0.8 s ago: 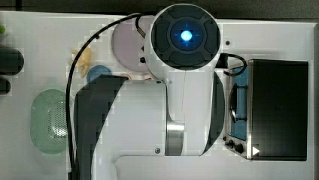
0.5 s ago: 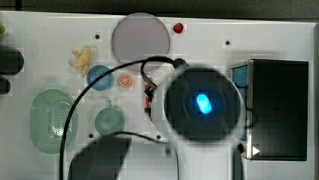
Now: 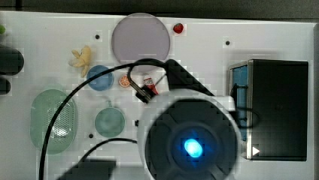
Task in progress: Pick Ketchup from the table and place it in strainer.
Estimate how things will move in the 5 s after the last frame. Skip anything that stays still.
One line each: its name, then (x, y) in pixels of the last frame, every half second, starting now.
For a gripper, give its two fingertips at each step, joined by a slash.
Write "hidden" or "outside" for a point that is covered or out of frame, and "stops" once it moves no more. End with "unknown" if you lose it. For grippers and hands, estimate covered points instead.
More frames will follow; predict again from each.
red ketchup bottle: (153, 99) hidden hidden (153, 99) (153, 99) (153, 98) (152, 95) (132, 90) (94, 87) (50, 110) (47, 115)
gripper: (180, 123)/(151, 98) (168, 114)/(141, 103) (168, 107)/(142, 106) (167, 104)/(143, 106) (164, 112)/(143, 114) (161, 113)/(143, 115) (160, 109)/(145, 111) (157, 111)/(139, 114) (101, 108)/(79, 109) (50, 131)/(29, 132) (50, 134)/(28, 134)

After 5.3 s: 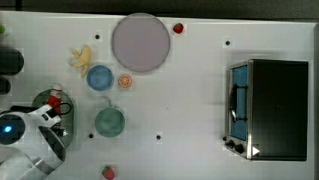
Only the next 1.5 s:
gripper: (56, 132)/(32, 130) (60, 125)/(35, 122) (80, 105)/(52, 97) (156, 107)/(133, 85)

